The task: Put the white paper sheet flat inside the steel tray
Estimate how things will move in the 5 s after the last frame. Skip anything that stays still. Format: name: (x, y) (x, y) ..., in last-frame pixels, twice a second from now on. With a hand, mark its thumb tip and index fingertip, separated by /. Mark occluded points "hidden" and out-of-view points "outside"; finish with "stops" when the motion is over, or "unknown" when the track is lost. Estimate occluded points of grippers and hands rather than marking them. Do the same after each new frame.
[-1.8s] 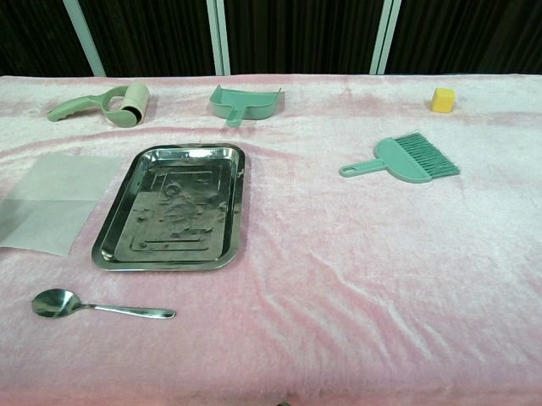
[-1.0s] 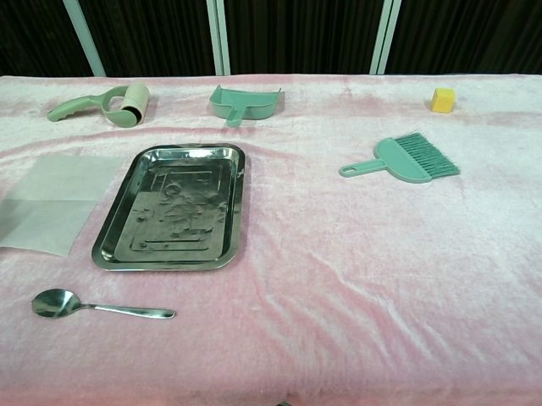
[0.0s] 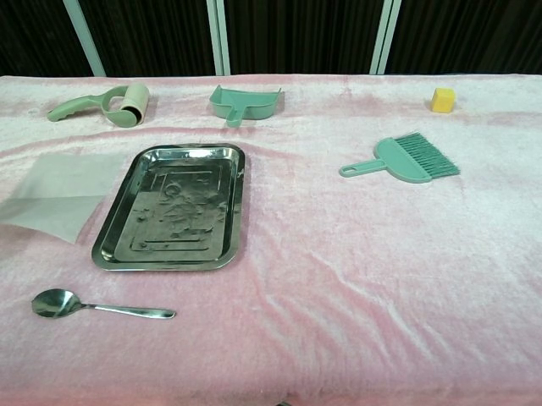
white paper sheet: (56, 194) (60, 149) (129, 156) (182, 193) (196, 204) (203, 202) (188, 198) (191, 189) (196, 188) (198, 195) (199, 201)
five-fingered robot hand: outside (11, 84)/(5, 77) (58, 137)/(56, 130) (101, 191)/(102, 186) (115, 212)/(116, 206) (118, 219)/(119, 213) (101, 210)/(102, 204) (118, 213)/(116, 206) (124, 216)/(123, 208) (130, 234)/(132, 204) (133, 226)/(145, 170)

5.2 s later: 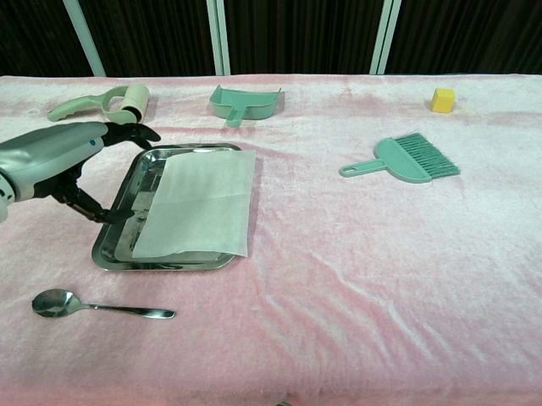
white paper sheet: (199, 203) (199, 203) (199, 203) (196, 205) (191, 206) (187, 206) stops
five-fingered robot hand: (134, 213)/(150, 149) (175, 208)/(196, 173) (186, 218)/(207, 181) (179, 226)/(204, 192) (172, 230)/(199, 197) (164, 230)/(193, 199) (159, 229)/(190, 202) (162, 225)/(193, 201) (161, 228)/(193, 205) stops

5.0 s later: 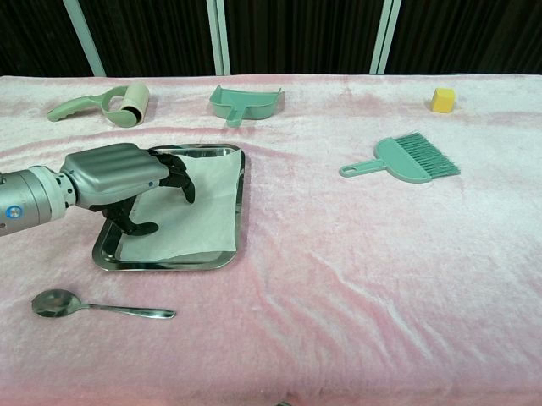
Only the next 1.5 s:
five-fingered robot hand: (158, 227)/(191, 203) (158, 215)/(192, 184) (54, 177)/(91, 120) outside

